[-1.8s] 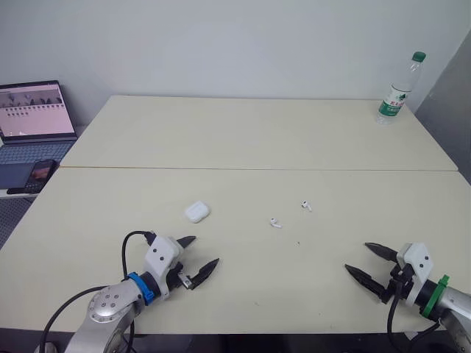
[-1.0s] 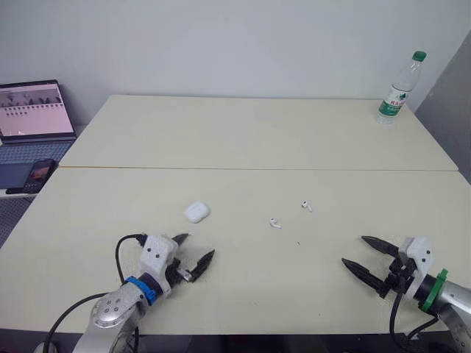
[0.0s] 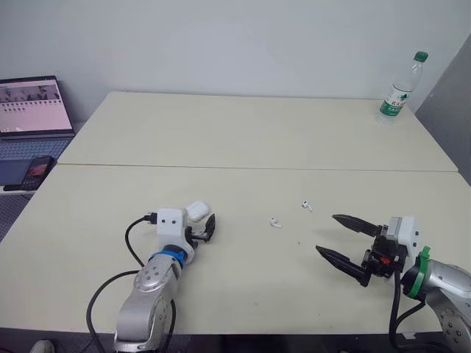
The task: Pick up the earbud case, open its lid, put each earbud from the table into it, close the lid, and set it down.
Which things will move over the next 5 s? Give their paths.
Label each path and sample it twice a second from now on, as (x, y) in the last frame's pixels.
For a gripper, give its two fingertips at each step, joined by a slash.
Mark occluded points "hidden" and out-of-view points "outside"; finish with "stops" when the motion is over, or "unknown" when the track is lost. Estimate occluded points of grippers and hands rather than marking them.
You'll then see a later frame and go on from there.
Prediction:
white earbud case: (198, 211) (204, 211) (208, 210) (208, 210) (209, 206) (210, 205) (210, 205) (209, 204) (210, 205) (237, 182) (260, 181)
left gripper: (183, 212)/(215, 213) (194, 203)/(224, 209) (199, 202)/(227, 212) (191, 210)/(220, 213) (195, 208)/(221, 210) (189, 200)/(214, 201) (195, 200)/(220, 201) (196, 204)/(224, 207) (199, 204)/(222, 207) (227, 178)/(249, 188) (251, 174)/(269, 192)
right gripper: (316, 246)/(332, 215) (317, 246)/(334, 216) (318, 248)/(335, 218) (317, 246)/(334, 215) (317, 248)/(335, 218) (317, 247)/(335, 217) (317, 246)/(336, 217) (317, 246)/(336, 217) (317, 248)/(336, 218) (308, 224)/(326, 204) (280, 200)/(292, 192)

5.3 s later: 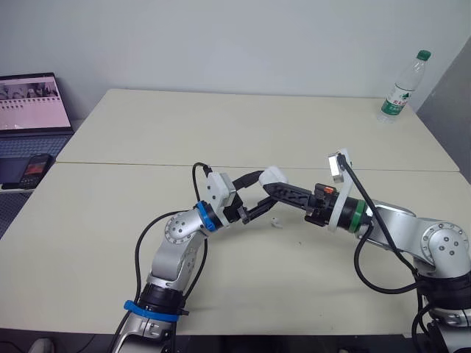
white earbud case: (274, 180) (273, 180) (280, 192) (285, 207) (275, 217) (271, 222) (270, 222) (269, 220) (270, 218) (258, 216) (235, 212)
left gripper: (265, 171)/(280, 195) (265, 170)/(280, 194) (262, 181)/(274, 202) (259, 195)/(269, 213) (265, 208)/(272, 229) (267, 214)/(272, 233) (265, 216)/(271, 229) (264, 215)/(271, 227) (264, 215)/(271, 227) (253, 215)/(260, 226) (231, 211)/(238, 222)
right gripper: (263, 186)/(272, 184) (267, 186)/(276, 184) (277, 201)/(285, 195) (284, 218)/(292, 207) (276, 229)/(284, 213) (272, 234)/(280, 217) (271, 231)/(280, 212) (271, 222)/(282, 198) (271, 209)/(286, 186) (285, 197)/(303, 178) (295, 200)/(315, 185)

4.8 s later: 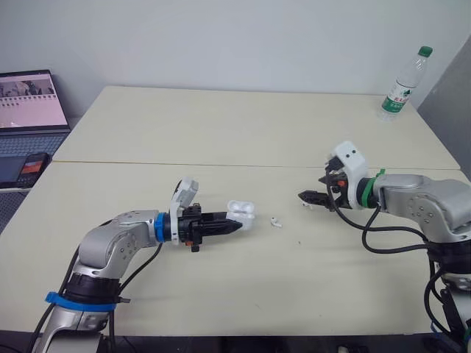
white earbud case: (241, 215) (227, 207) (219, 216) (219, 215) (219, 212) (220, 209) (227, 197) (234, 195) (236, 197) (238, 198) (239, 200)
white earbud: (275, 223) (275, 223) hidden (275, 223) hidden hidden hidden (370, 261) (369, 263) stops
left gripper: (236, 215)/(243, 225) (223, 207)/(231, 217) (215, 215)/(224, 226) (214, 215)/(223, 225) (214, 212)/(224, 222) (216, 210)/(225, 220) (222, 198)/(232, 208) (229, 195)/(239, 205) (231, 197)/(241, 207) (233, 199)/(243, 209) (234, 201)/(244, 211)
right gripper: (297, 195)/(318, 179) (292, 209)/(311, 193) (263, 226)/(280, 204) (267, 228)/(279, 212) (268, 227)/(276, 217) (272, 226)/(277, 218) (289, 220)/(294, 213) (338, 247)/(339, 238) (365, 271)/(361, 256) (365, 276)/(361, 253) (366, 277)/(364, 253)

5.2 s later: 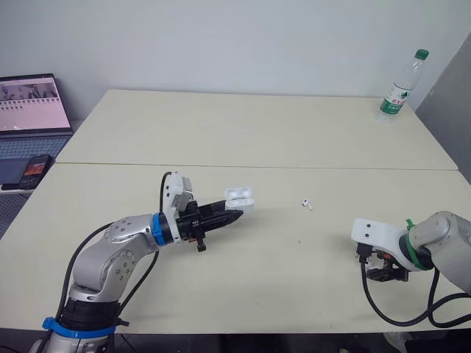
white earbud case: (239, 201) (238, 201) (240, 176) (258, 150) (266, 149) (266, 151) (266, 153) (266, 155) (262, 150) (247, 153) (231, 156)
white earbud: (369, 265) hidden (326, 218) (289, 153) (270, 140) (261, 146) (259, 148) (261, 154) (258, 151) (242, 154) (227, 157)
left gripper: (234, 201)/(244, 212) (234, 201)/(244, 212) (235, 176)/(247, 185) (253, 151)/(266, 158) (262, 151)/(274, 157) (262, 152)/(274, 159) (261, 154)/(273, 162) (261, 157)/(273, 164) (257, 152)/(269, 159) (241, 155)/(254, 162) (226, 158)/(239, 165)
right gripper: (366, 276)/(364, 254) (365, 270)/(364, 261) (322, 222)/(327, 214) (283, 155)/(292, 150) (265, 140)/(274, 138) (257, 146)/(267, 144) (255, 148)/(265, 146) (238, 150)/(263, 146) (263, 146)/(291, 138) (279, 175)/(300, 166) (294, 204)/(308, 194)

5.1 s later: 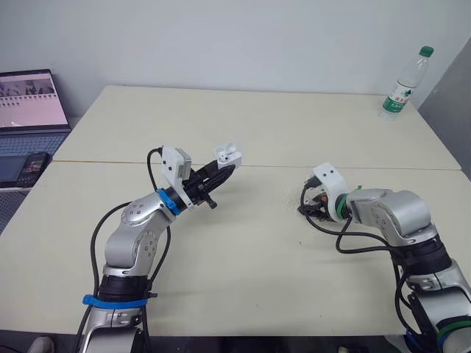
white earbud case: (228, 157) (230, 158) (232, 160) (233, 162) (234, 164) (234, 167) (235, 168) (243, 162) (252, 157) (261, 152) (261, 153)
white earbud: (224, 157) (226, 158) (228, 160) (228, 162) (229, 164) (230, 168) (230, 168) (239, 163) (248, 158) (256, 152) (256, 154)
white earbud: hidden hidden (354, 253) (369, 264) (369, 264) (369, 264) (369, 264) (344, 221) (319, 178) (294, 135) (268, 144)
left gripper: (223, 158)/(235, 165) (225, 159)/(238, 166) (227, 162)/(239, 168) (228, 164)/(240, 170) (228, 165)/(240, 172) (229, 168)/(241, 175) (230, 169)/(242, 176) (238, 164)/(251, 170) (246, 159)/(259, 165) (255, 154)/(268, 160) (255, 155)/(269, 161)
right gripper: (297, 210)/(310, 199) (323, 235)/(329, 225) (350, 259)/(348, 246) (368, 273)/(364, 251) (369, 274)/(370, 246) (366, 274)/(372, 246) (364, 270)/(370, 251) (339, 223)/(345, 209) (314, 176)/(321, 166) (288, 129)/(296, 124) (263, 139)/(270, 134)

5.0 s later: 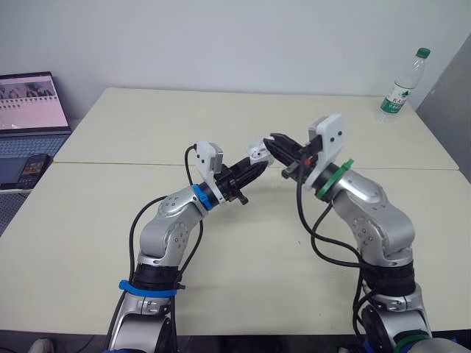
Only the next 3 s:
white earbud case: (261, 153) (262, 153) (264, 165) (268, 182) (273, 195) (274, 201) (280, 206)
white earbud: (256, 154) (257, 154) (258, 165) (262, 180) (266, 190) hidden hidden
white earbud: (268, 144) (266, 149) (269, 163) (275, 180) (280, 191) hidden hidden
left gripper: (255, 155)/(269, 161) (256, 156)/(269, 162) (258, 166)/(270, 175) (261, 182)/(272, 193) (267, 193)/(276, 205) (269, 196)/(277, 208) (276, 201)/(283, 210)
right gripper: (263, 139)/(270, 134) (262, 145)/(272, 138) (276, 147)/(288, 138) (293, 154)/(306, 146) (289, 187)/(293, 181) (297, 171)/(302, 168) (313, 188)/(318, 186)

